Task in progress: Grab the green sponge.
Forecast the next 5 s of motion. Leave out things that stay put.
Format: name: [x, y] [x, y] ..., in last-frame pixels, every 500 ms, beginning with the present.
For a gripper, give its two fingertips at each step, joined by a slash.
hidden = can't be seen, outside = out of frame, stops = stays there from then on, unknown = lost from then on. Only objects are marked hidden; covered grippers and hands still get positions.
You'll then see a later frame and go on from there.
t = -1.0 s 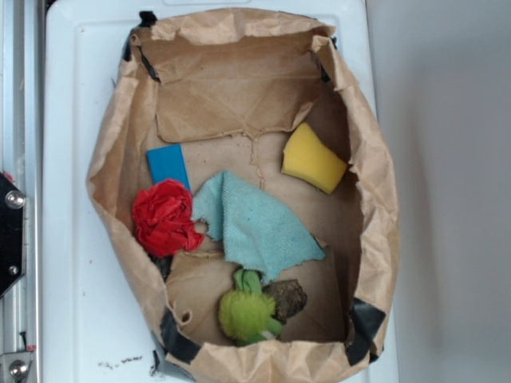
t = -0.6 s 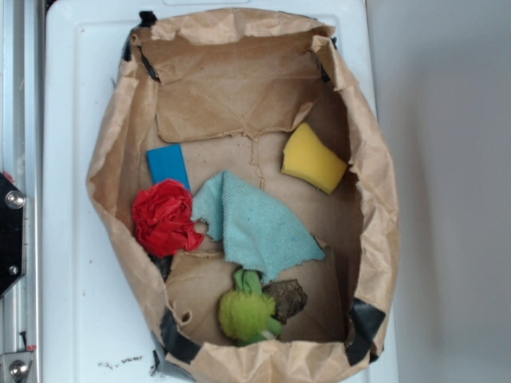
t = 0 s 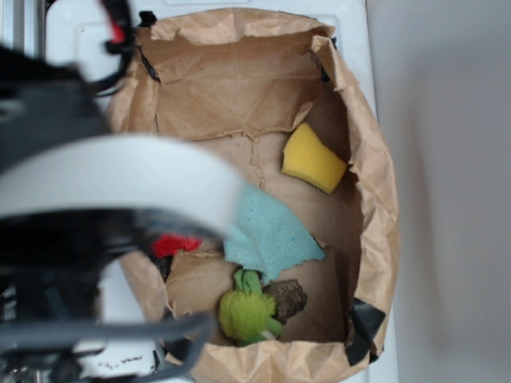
robot's right gripper: [78, 172]/[79, 296] [223, 135]/[228, 234] [270, 139]/[277, 228] [279, 137]/[290, 225] [279, 137]/[289, 224] [290, 141]/[291, 218] [309, 144]/[309, 218] [327, 145]/[318, 216] [328, 153]/[308, 219] [333, 154]/[313, 219] [333, 154]/[313, 219]

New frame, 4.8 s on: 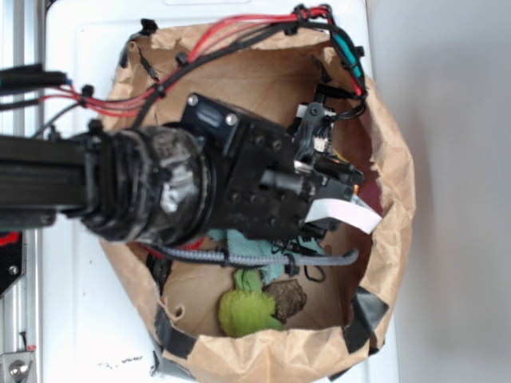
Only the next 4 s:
yellow and green sponge: [313, 159] hidden hidden hidden hidden hidden hidden [255, 180] [248, 168]
robot's right gripper: [333, 154]/[313, 219] [335, 157]/[313, 222] [346, 153]/[319, 216] [352, 154]/[322, 213] [349, 164]/[329, 203] [342, 167]/[326, 201] [292, 175]/[291, 210] [271, 175]/[269, 213] [274, 154]/[273, 196]

